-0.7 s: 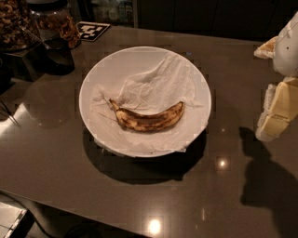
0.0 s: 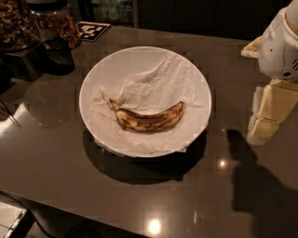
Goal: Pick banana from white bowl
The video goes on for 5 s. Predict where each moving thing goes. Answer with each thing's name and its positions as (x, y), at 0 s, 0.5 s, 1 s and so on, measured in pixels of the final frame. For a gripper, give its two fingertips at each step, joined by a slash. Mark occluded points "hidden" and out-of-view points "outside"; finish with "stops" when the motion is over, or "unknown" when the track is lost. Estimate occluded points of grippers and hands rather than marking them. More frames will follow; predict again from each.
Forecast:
robot gripper: (255, 141)/(244, 53) (232, 144)/(212, 54) (214, 140)/(192, 51) (199, 134)/(179, 53) (184, 128)/(169, 67) (170, 122)/(159, 82) (164, 124)/(155, 91) (162, 130)/(155, 100) (161, 134)/(155, 110) (161, 131)/(156, 113) (161, 130)/(157, 114)

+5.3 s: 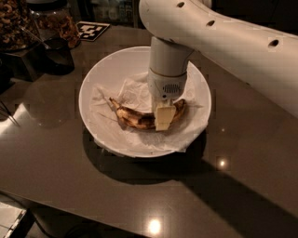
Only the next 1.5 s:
overripe banana: (150, 118) (151, 114) (156, 111) (160, 110)
robot gripper: (162, 129)/(157, 113) (164, 126)/(159, 109) (172, 125)/(165, 104) (178, 124)/(169, 102)

